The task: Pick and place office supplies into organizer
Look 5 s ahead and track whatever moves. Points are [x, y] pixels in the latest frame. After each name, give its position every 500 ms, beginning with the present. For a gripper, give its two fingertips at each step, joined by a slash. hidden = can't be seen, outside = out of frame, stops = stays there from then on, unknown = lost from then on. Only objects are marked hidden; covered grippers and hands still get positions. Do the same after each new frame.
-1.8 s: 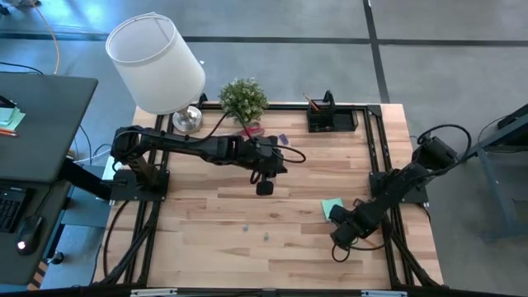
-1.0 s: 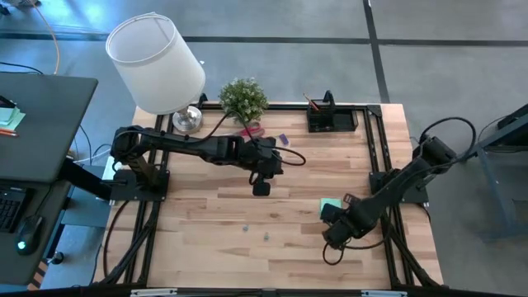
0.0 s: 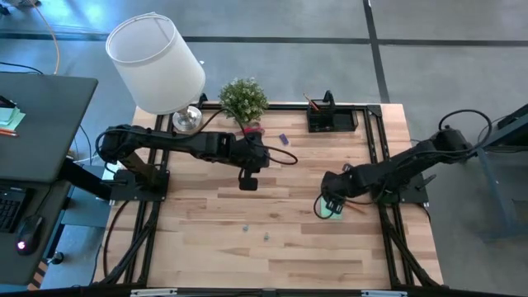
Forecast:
orange pencil: [351, 206] [351, 206] [351, 206] [351, 206] [351, 203] [352, 194] [353, 186] hidden [321, 90] [318, 94] [314, 102]
robot's right gripper: [333, 194]/[336, 188] [330, 195]/[332, 190] [331, 199]/[332, 195] [331, 197]/[332, 194] [330, 196]/[331, 193] [329, 194]/[329, 194] [322, 153]/[322, 153] [326, 96]/[326, 96] [318, 79]/[318, 79] [314, 84]/[315, 84] [310, 96]/[314, 93]

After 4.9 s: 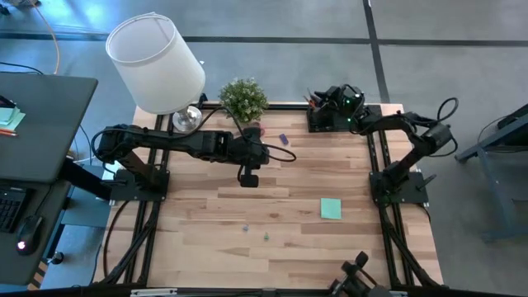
robot's left gripper: [267, 160]/[267, 160] [267, 159]/[267, 160] [269, 159]/[269, 160] [264, 162]/[264, 162] [264, 162]/[264, 162] [264, 162]/[264, 162] [265, 163]/[265, 163] [269, 152]/[269, 152] [276, 138]/[276, 138] [276, 135]/[276, 135] [275, 142]/[275, 142]
robot's right gripper: [311, 97]/[313, 94] [313, 90]/[317, 86] [302, 83]/[304, 81] [300, 81]/[301, 81] [301, 92]/[301, 92] [302, 87]/[302, 87] [296, 120]/[296, 119] [289, 133]/[294, 128] [283, 138]/[288, 133] stops

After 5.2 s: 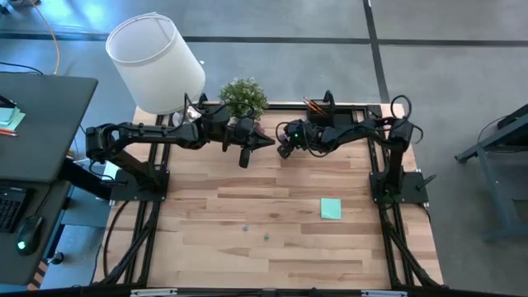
purple eraser: [283, 139] [283, 139] [283, 139] hidden hidden [310, 147] [310, 148] [312, 144] [314, 140] stops
robot's right gripper: [281, 141]/[286, 135] [280, 141]/[285, 136] [280, 139]/[281, 139] [284, 135]/[285, 135] [314, 125]/[314, 125] [311, 138]/[312, 136] [309, 150]/[311, 142] [309, 153]/[311, 148] [314, 148]/[314, 147] [318, 126]/[318, 126] [318, 143]/[319, 139]

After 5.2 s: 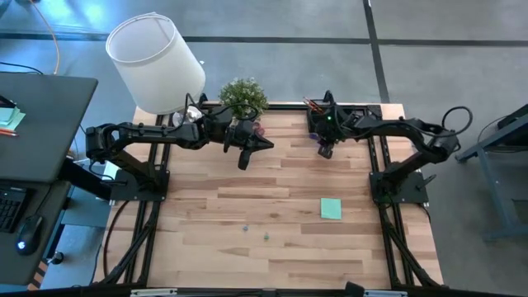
purple eraser: [315, 137] [314, 136] [314, 135] [310, 140] [305, 146] hidden hidden hidden [310, 143] hidden hidden
robot's right gripper: [318, 143]/[320, 138] [318, 142]/[321, 137] [314, 140]/[316, 136] [308, 153]/[309, 148] [306, 149]/[307, 143] [302, 154]/[306, 147] [304, 150]/[306, 147] [309, 138]/[309, 138] [314, 140]/[314, 139] [313, 148]/[316, 143] [314, 149]/[315, 148]

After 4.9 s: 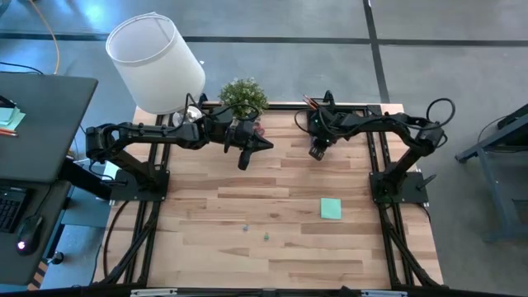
robot's left gripper: [273, 146]/[273, 146] [273, 146]/[273, 146] [273, 146]/[273, 146] [273, 146]/[273, 146] [273, 146]/[273, 146] [273, 146]/[273, 146] [269, 146]/[269, 147] [261, 151]/[260, 152] [246, 185]/[246, 185] [234, 203]/[239, 210] [233, 218]/[238, 223]
robot's right gripper: [315, 147]/[316, 145] [309, 142]/[315, 136] [312, 142]/[316, 139] [313, 141]/[313, 140] [325, 123]/[325, 123] [322, 122]/[324, 119] [306, 140]/[308, 137] [292, 174]/[292, 170] [293, 167]/[294, 162] [301, 164]/[302, 159] [301, 152]/[303, 147]

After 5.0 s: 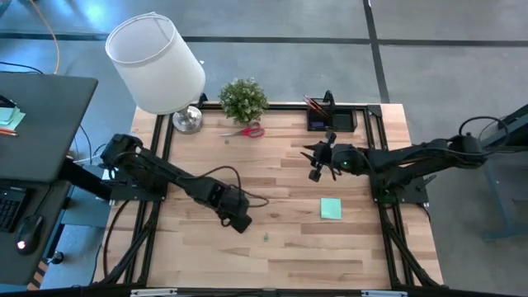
robot's left gripper: [233, 218]/[238, 223] [240, 225]/[245, 229] [241, 226]/[246, 231] [262, 226]/[259, 233] [272, 229]/[267, 235] [269, 228]/[263, 233] [270, 232]/[264, 236] [268, 232]/[263, 235] [266, 233]/[265, 234] [271, 223]/[271, 223] [277, 206]/[277, 206]
robot's right gripper: [301, 152]/[303, 147] [299, 148]/[301, 144] [299, 151]/[301, 146] [299, 156]/[301, 151] [302, 158]/[303, 154] [302, 158]/[304, 154] [302, 159]/[304, 155] [302, 158]/[304, 154] [302, 159]/[304, 155] [300, 174]/[301, 170] [299, 192]/[298, 187]

